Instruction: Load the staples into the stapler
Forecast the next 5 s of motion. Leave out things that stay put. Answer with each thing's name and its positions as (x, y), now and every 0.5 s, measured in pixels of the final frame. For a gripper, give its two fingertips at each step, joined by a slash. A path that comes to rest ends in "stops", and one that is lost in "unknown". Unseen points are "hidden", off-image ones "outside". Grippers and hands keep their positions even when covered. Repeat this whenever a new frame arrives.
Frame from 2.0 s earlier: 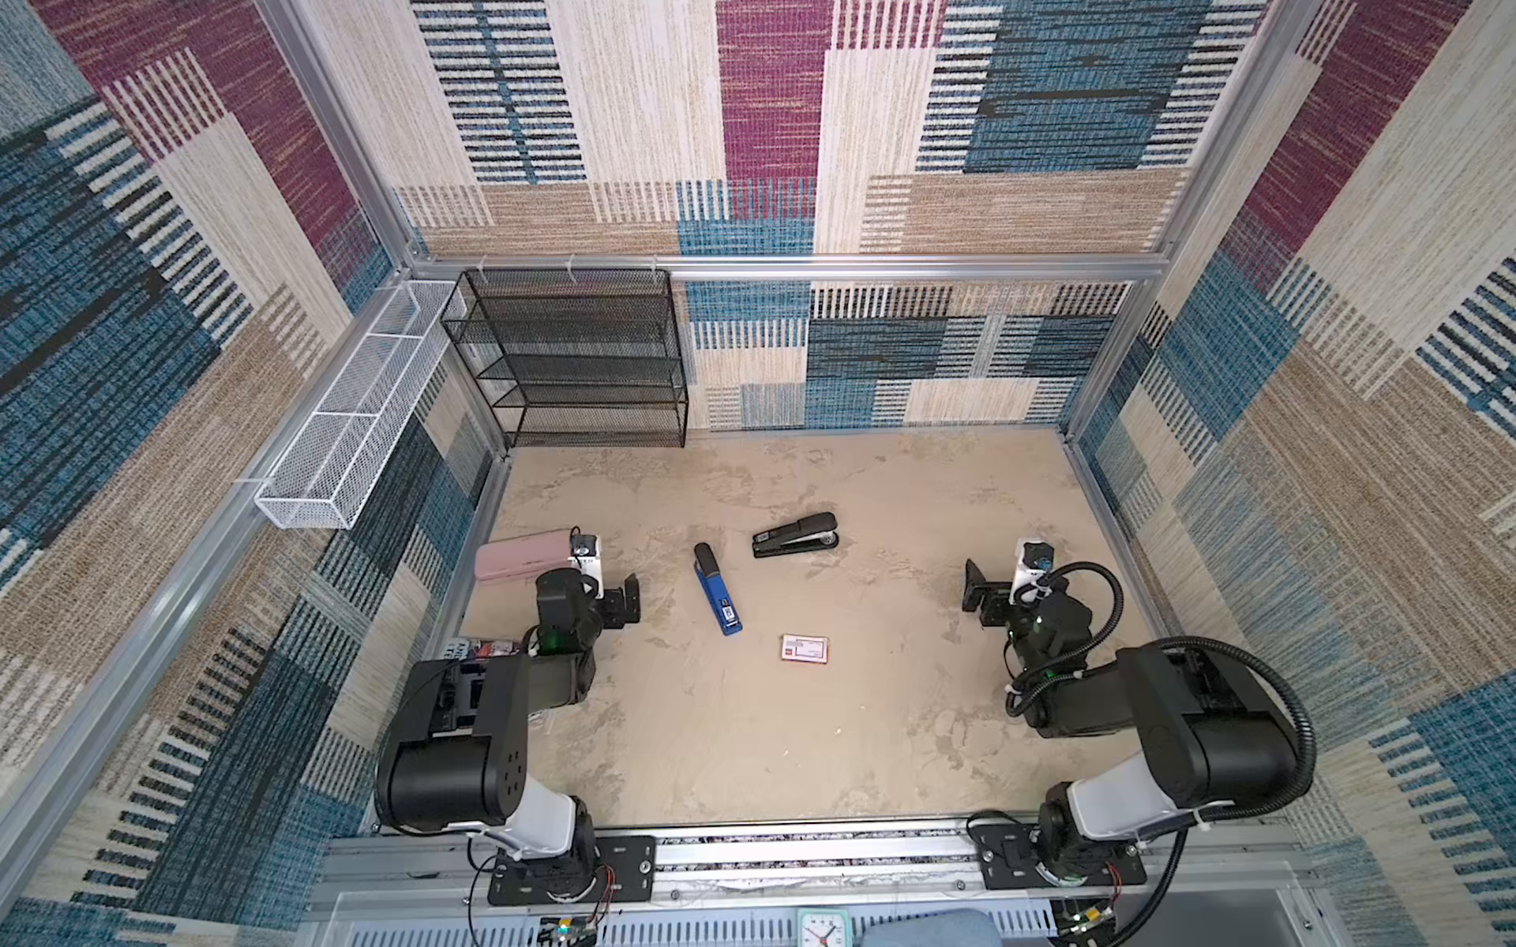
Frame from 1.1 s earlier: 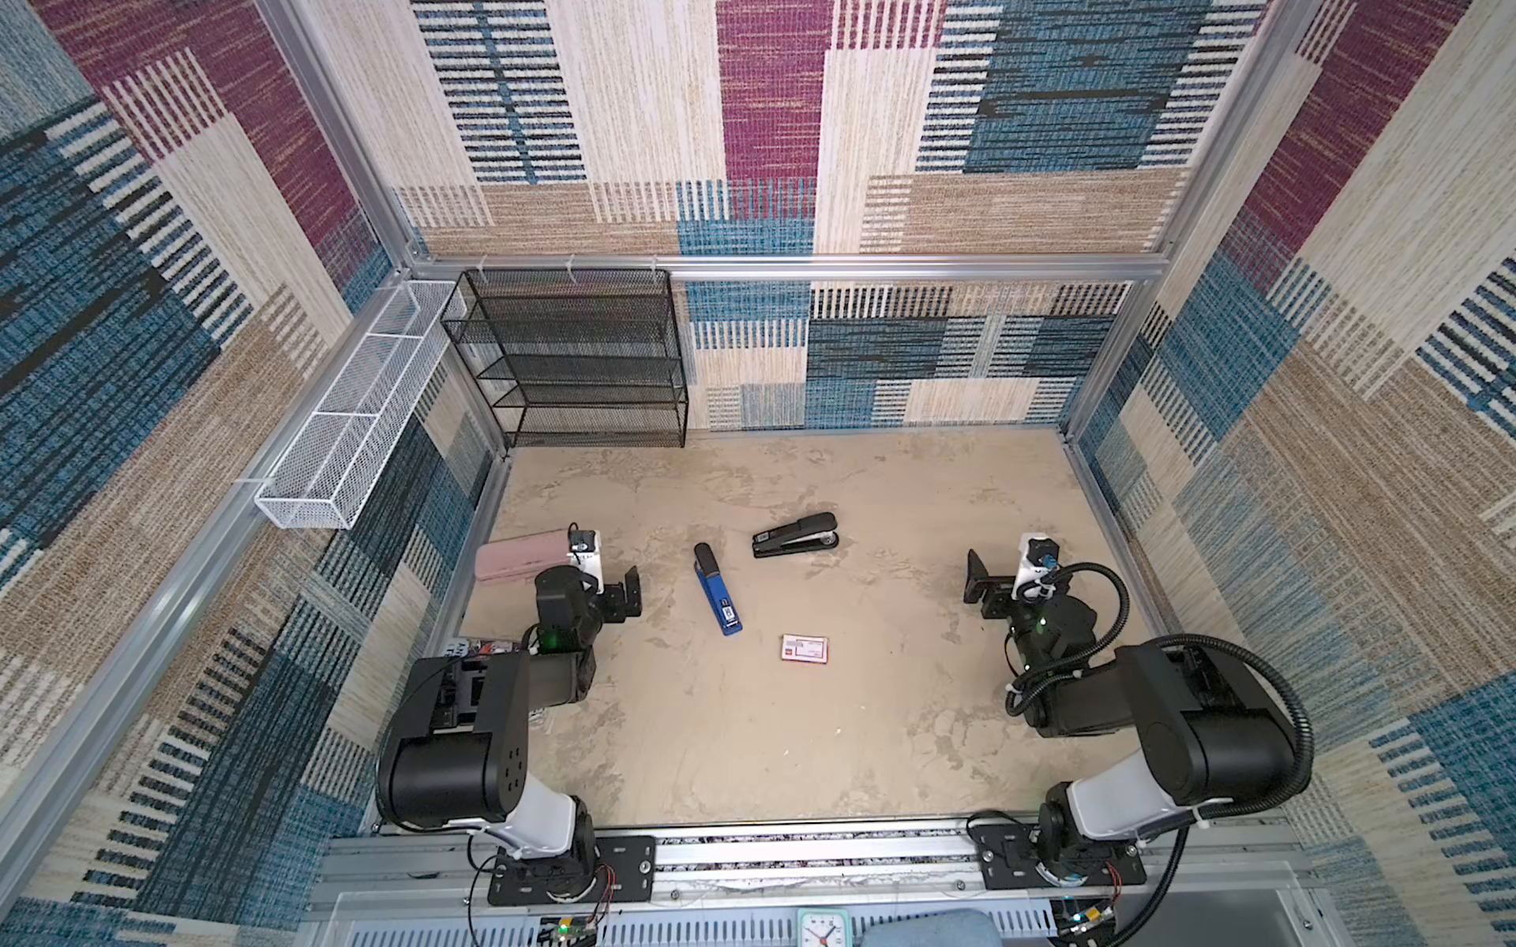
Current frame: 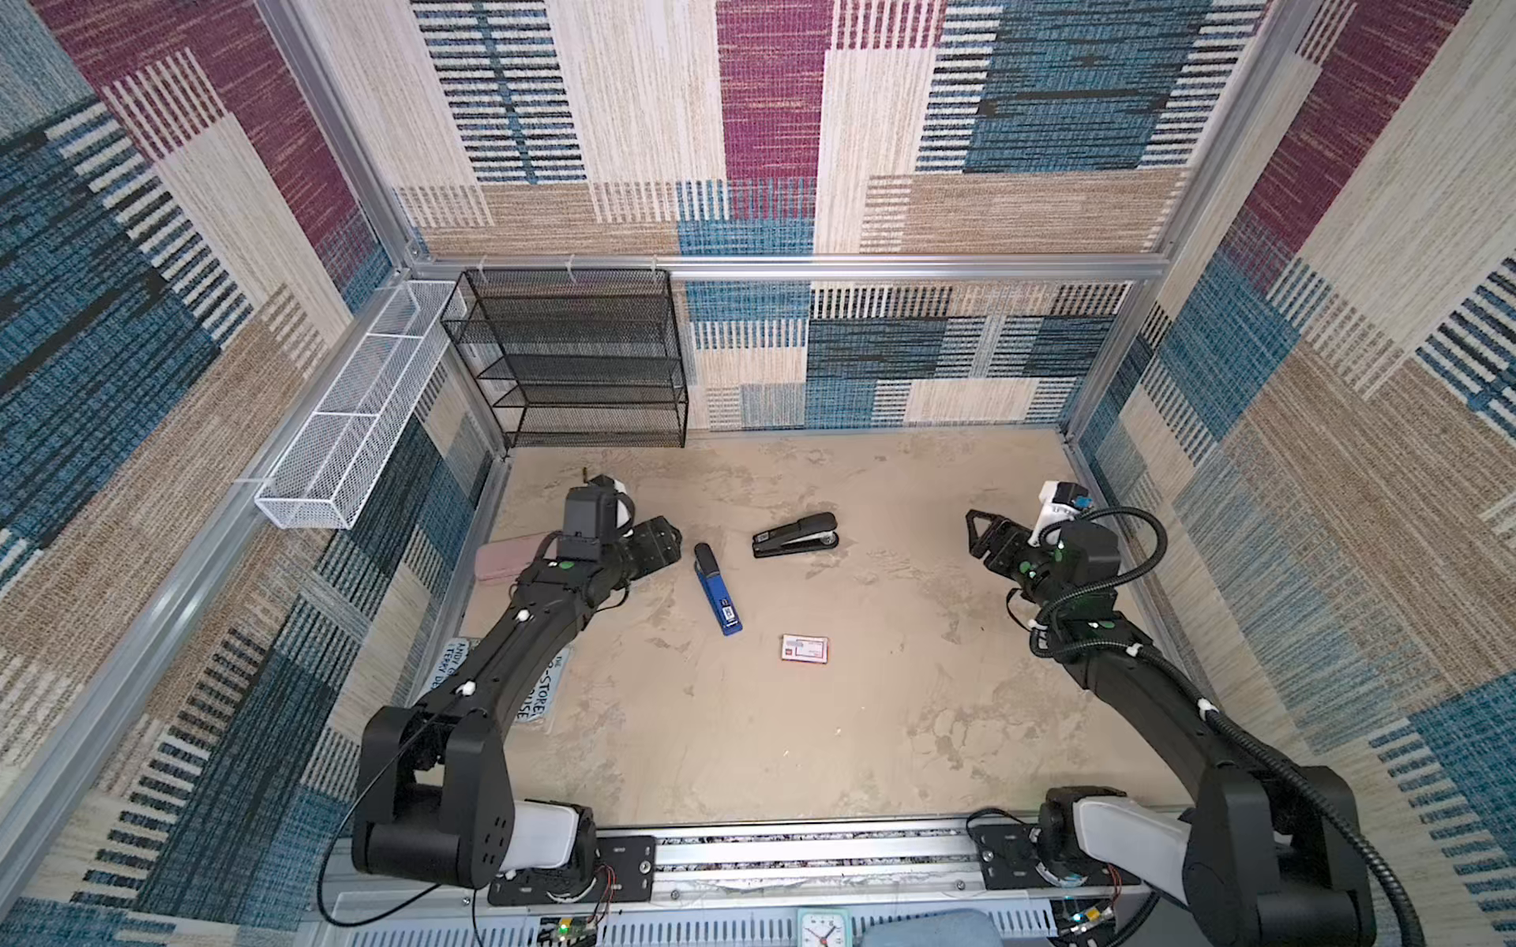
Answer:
blue stapler: (718, 590) (718, 590) (718, 592) (726, 600) (761, 615) (772, 623) (772, 624) (782, 616) (795, 609) stops
robot's left gripper: (640, 553)/(678, 535) (680, 569)/(720, 555) (703, 563)/(714, 560) (710, 557)/(727, 555) (757, 572)/(774, 574) (771, 576)/(788, 580) (766, 577)/(783, 581) (738, 585)/(756, 590) (726, 625)/(743, 630) (725, 650)/(741, 655) (723, 668)/(739, 673)
robot's right gripper: (970, 513)/(1004, 529) (909, 569)/(940, 583) (889, 586)/(918, 598) (846, 574)/(863, 581) (807, 570)/(815, 576) (792, 580)/(797, 585) (789, 576)/(789, 576) (813, 564)/(814, 566) (838, 555)/(838, 557) (847, 543)/(847, 545) (849, 549)/(849, 551)

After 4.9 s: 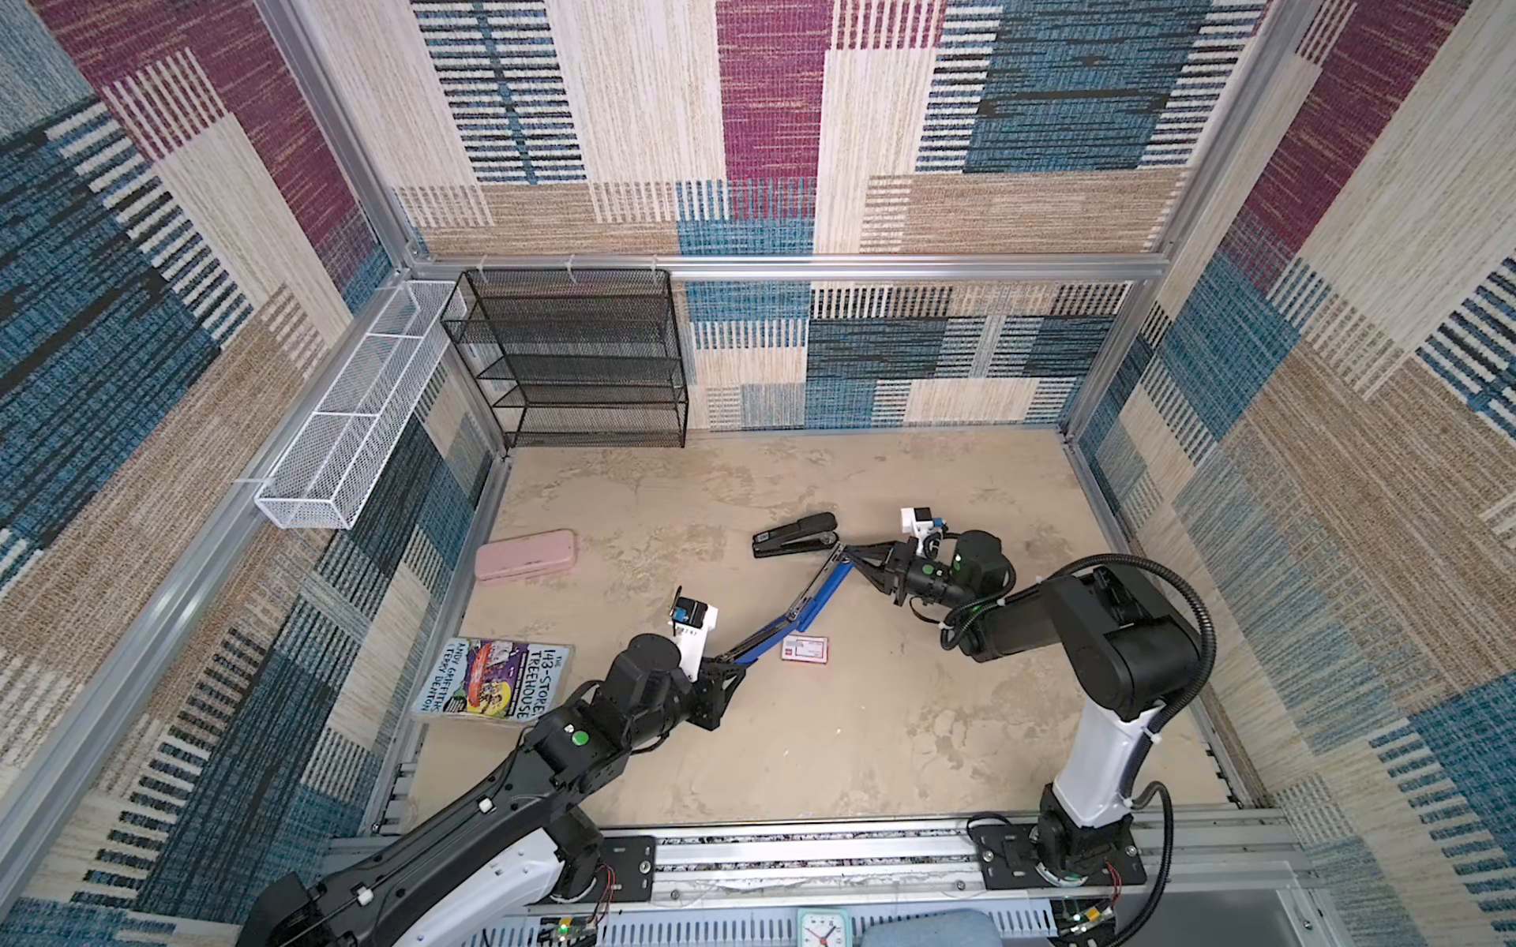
blue stapler: (796, 608) (800, 606) (806, 600) (808, 597) (767, 586) (728, 578) stops
black stapler: (796, 535) (796, 535) (796, 535) (796, 535) (765, 513) (734, 490) stops
robot's left gripper: (722, 667)/(739, 672) (728, 659)/(745, 665) (735, 643)/(753, 650) (734, 643)/(752, 650) (722, 643)/(740, 649) (697, 634)/(714, 638) (695, 637)/(728, 643) (691, 566)/(740, 567) (705, 518)/(747, 518) (714, 500)/(744, 502) (727, 488)/(736, 489)
robot's right gripper: (849, 548)/(849, 550) (857, 552)/(857, 554) (868, 548)/(868, 550) (869, 551)/(869, 554) (872, 550)/(873, 558) (888, 549)/(891, 560) (891, 537)/(898, 551) (890, 542)/(905, 551) (892, 581)/(908, 586) (894, 589)/(910, 594) (893, 595)/(908, 600)

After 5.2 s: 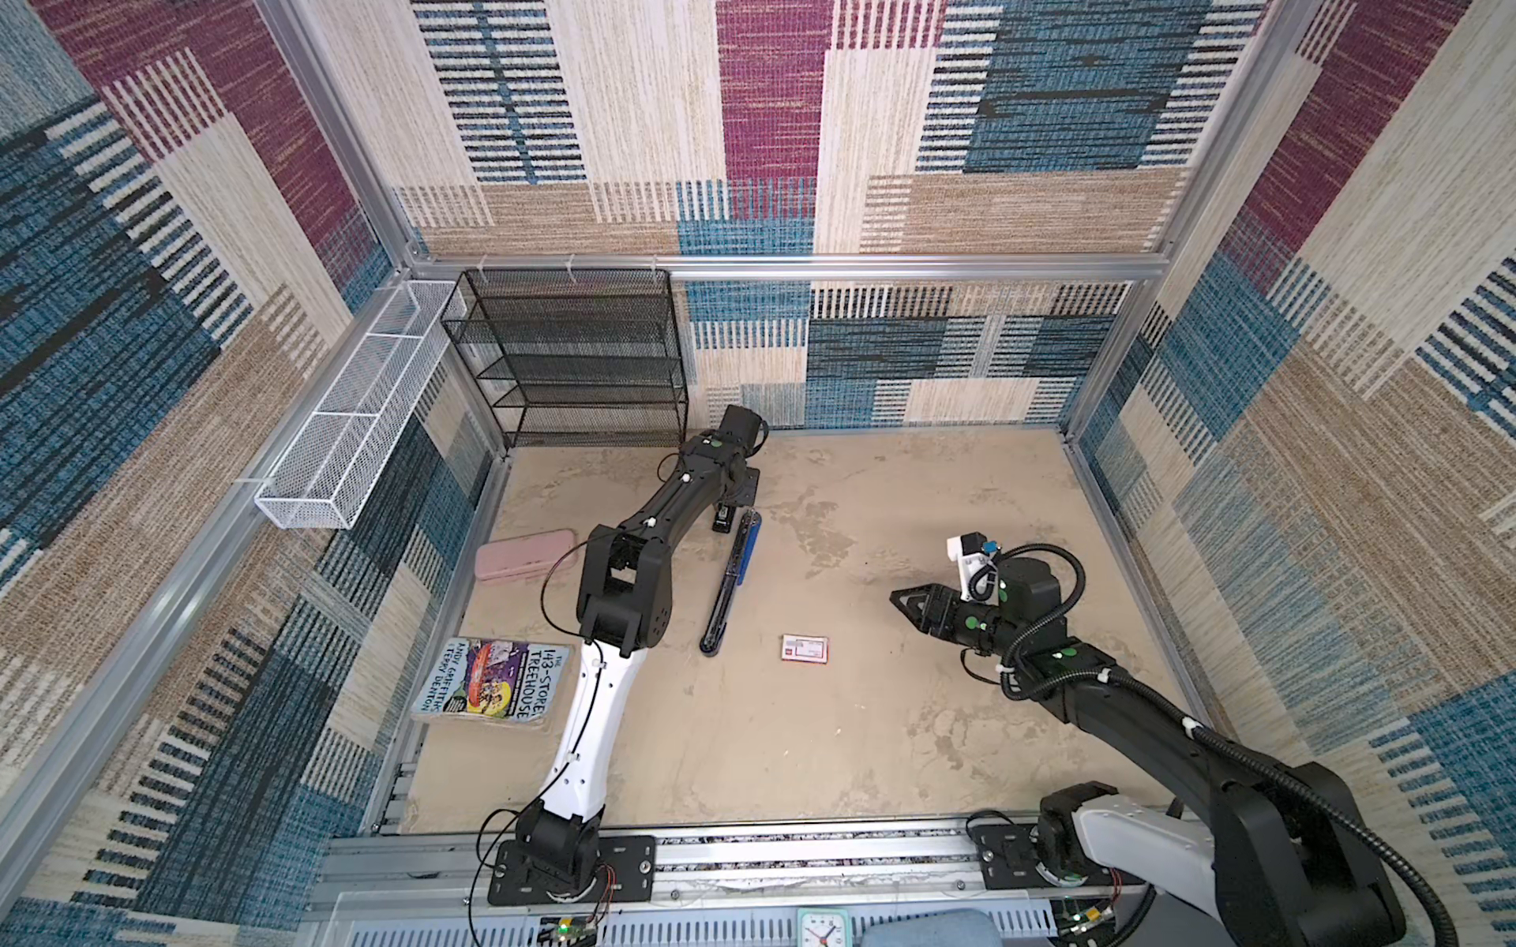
black stapler: (730, 490) (754, 514) (799, 562) (815, 574) (830, 587) (836, 598) (841, 597) (839, 597) (832, 584) (821, 572) (811, 579)
robot's left gripper: (723, 489)/(736, 492) (746, 481)/(759, 485) (793, 551)/(806, 556) (820, 570)/(834, 577) (834, 575)/(848, 582) (833, 571)/(860, 585) (855, 541)/(884, 556) (849, 546)/(864, 554) (803, 555)/(819, 563) (757, 601)/(773, 608) (751, 619)/(767, 625)
robot's right gripper: (892, 596)/(908, 601) (886, 561)/(900, 567) (884, 537)/(891, 546) (869, 552)/(870, 560) (864, 551)/(865, 556) (864, 557)/(864, 558) (866, 559)/(866, 561) (865, 560)/(865, 562) (870, 545)/(870, 548) (865, 520)/(865, 522) (855, 525)/(855, 528)

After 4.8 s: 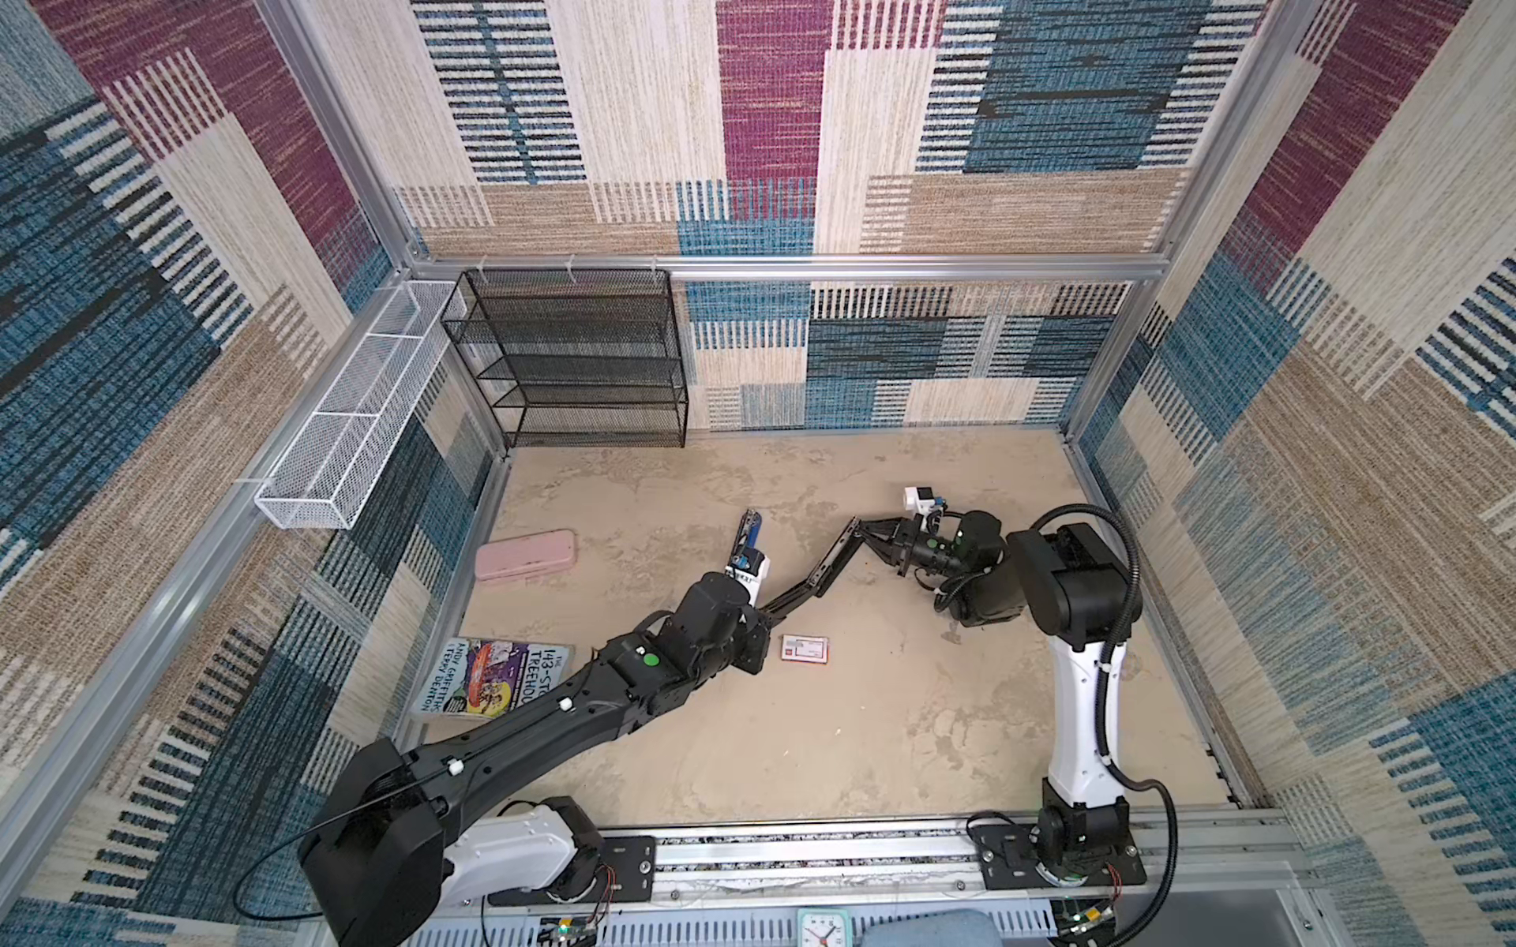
black stapler: (812, 578) (808, 580) (805, 580) (783, 581) stops
red and white staple box: (803, 649) (803, 649) (803, 649) (803, 649) (803, 649) (803, 649) (803, 649) (817, 649) (865, 645) (876, 642) (876, 642)
robot's left gripper: (752, 612)/(768, 618) (750, 624)/(766, 630) (749, 627)/(765, 633) (735, 634)/(751, 639) (722, 637)/(755, 647) (751, 643)/(784, 651) (776, 646)/(808, 653) (795, 656)/(820, 661) (843, 657)/(866, 666) (835, 666)/(863, 680) (760, 670)/(791, 677)
robot's right gripper: (858, 523)/(858, 526) (852, 525)/(851, 528) (849, 521)/(849, 525) (854, 516)/(857, 527) (867, 528)/(875, 541) (891, 571)/(907, 581) (884, 617)/(901, 625) (880, 626)/(897, 633) (892, 602)/(913, 610) (892, 565)/(923, 577) (829, 508)/(857, 515)

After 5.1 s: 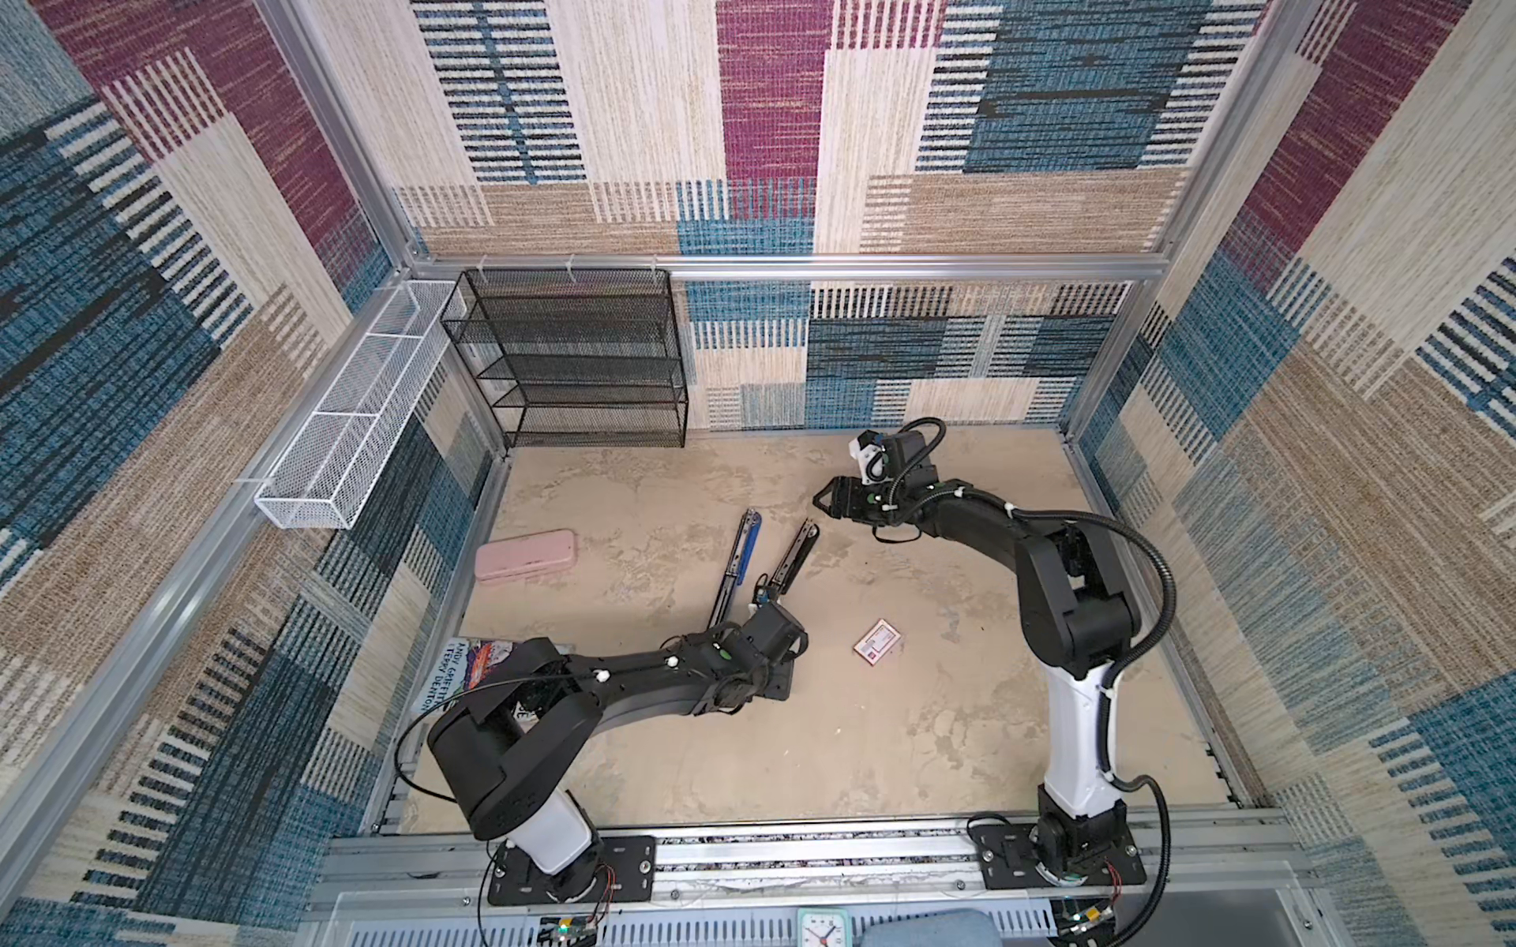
blue stapler: (730, 582) (724, 577) (717, 575) (716, 575) (711, 578) (723, 559) (769, 561) (788, 569) (800, 568) (807, 559) (814, 551)
black stapler: (779, 582) (775, 582) (775, 582) (775, 582) (773, 586) (770, 610) (755, 615) (762, 610) (763, 603) (758, 594) (754, 584)
robot's left gripper: (754, 665)/(786, 670) (724, 643)/(756, 643) (713, 637)/(744, 635) (738, 641)/(769, 639) (707, 610)/(736, 603) (697, 597)/(727, 593) (717, 577)/(745, 576) (735, 569)/(764, 570) (732, 627)/(765, 630) (737, 649)/(763, 654) (741, 611)/(757, 613)
robot's right gripper: (816, 500)/(844, 505) (792, 506)/(811, 510) (785, 497)/(807, 500) (746, 496)/(764, 498) (745, 532)/(756, 531) (760, 578)/(771, 575) (775, 601)/(789, 600) (799, 608)/(820, 607) (799, 591)/(824, 594) (782, 581)/(805, 586) (805, 558)/(823, 563)

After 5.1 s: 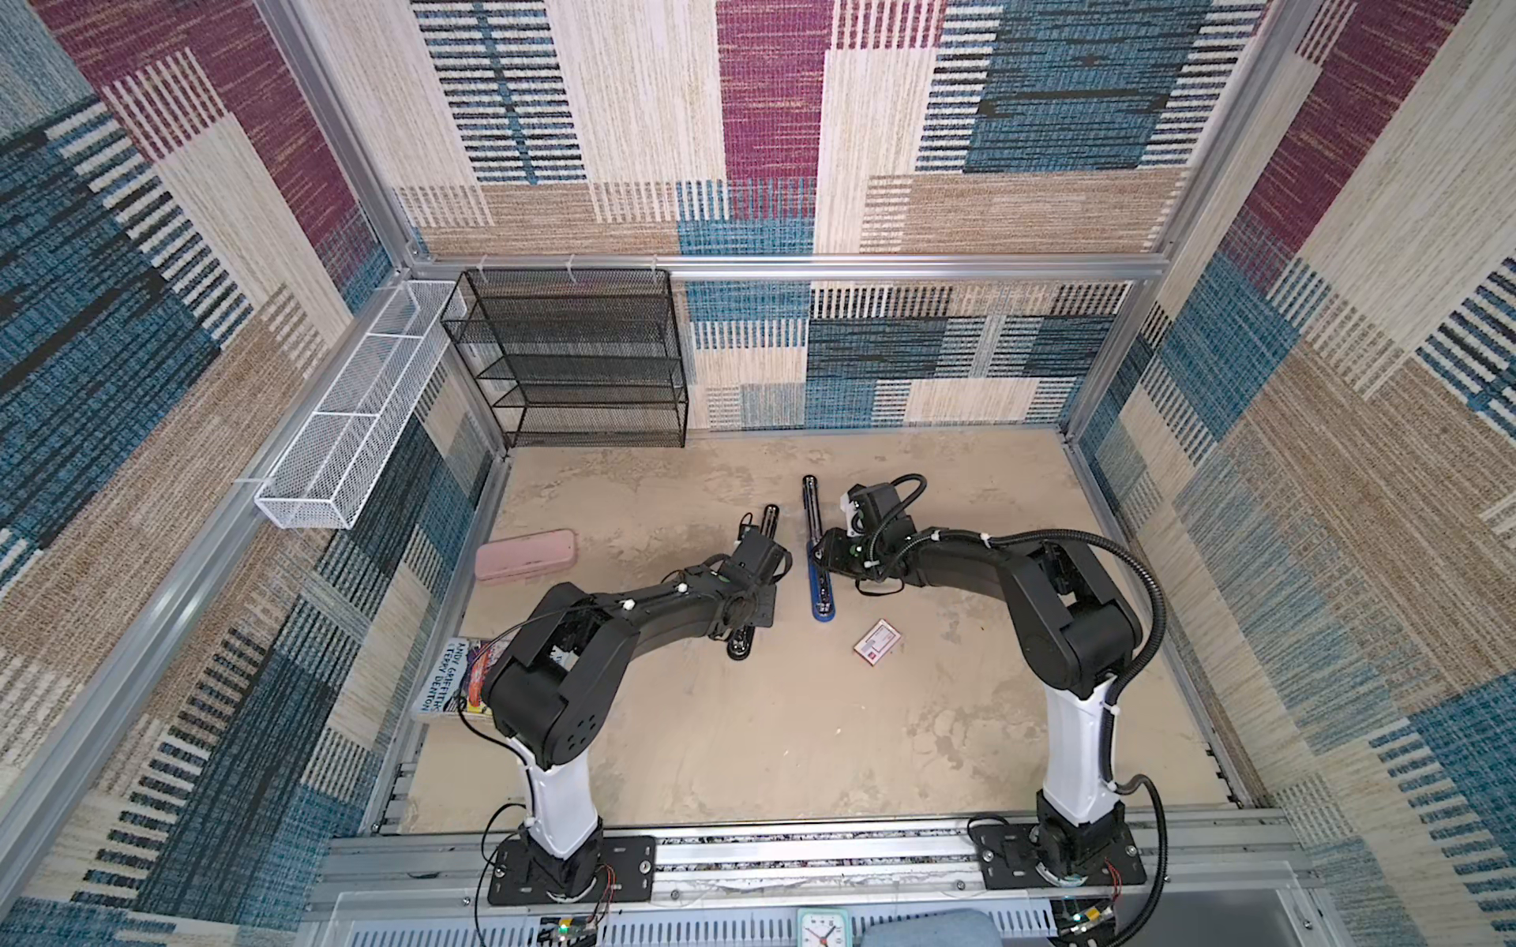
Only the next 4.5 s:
red and white staple box: (876, 642) (876, 642) (876, 642) (862, 647) (848, 652) (842, 653) stops
robot's left gripper: (740, 602)/(755, 603) (725, 576)/(750, 579) (719, 585)/(750, 589) (798, 674)/(827, 683) (808, 677)/(837, 685) (792, 661)/(821, 665) (813, 646)/(832, 648) (826, 650)/(827, 650) stops
robot's right gripper: (813, 554)/(830, 559) (807, 561)/(826, 566) (826, 562)/(851, 569) (886, 615)/(911, 620) (865, 647)/(880, 648) (864, 649)/(881, 650) (869, 660)/(886, 663) (871, 657)/(888, 660) (860, 660)/(874, 662) (862, 660)/(872, 661)

